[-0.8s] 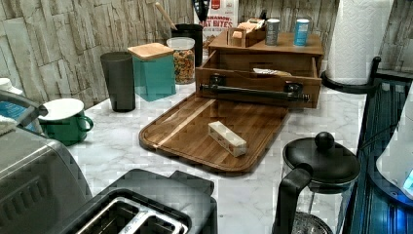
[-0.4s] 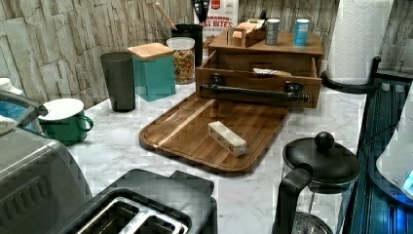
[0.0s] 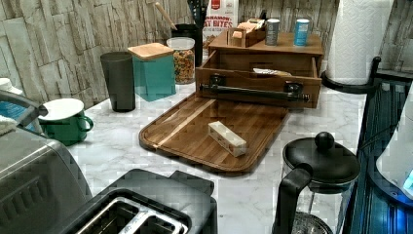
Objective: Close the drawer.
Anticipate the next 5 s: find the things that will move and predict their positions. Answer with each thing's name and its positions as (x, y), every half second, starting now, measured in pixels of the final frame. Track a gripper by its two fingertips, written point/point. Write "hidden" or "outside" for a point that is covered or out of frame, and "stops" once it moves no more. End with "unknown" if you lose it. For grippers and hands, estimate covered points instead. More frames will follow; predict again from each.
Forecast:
wooden drawer with black handle: (259, 80) (259, 80) (259, 80) (259, 80) (259, 80) (259, 80) (259, 80) (260, 75) (262, 69) (264, 63) (265, 59)
robot gripper: (200, 28)/(198, 27) (206, 56)/(204, 54) (212, 83)/(210, 82) (223, 100)/(221, 98) (237, 109)/(235, 106) (248, 114)/(247, 111) (249, 106)/(248, 103) (251, 103)/(251, 100) (252, 95)/(251, 92) (253, 86)/(252, 84) (252, 81)/(252, 79)

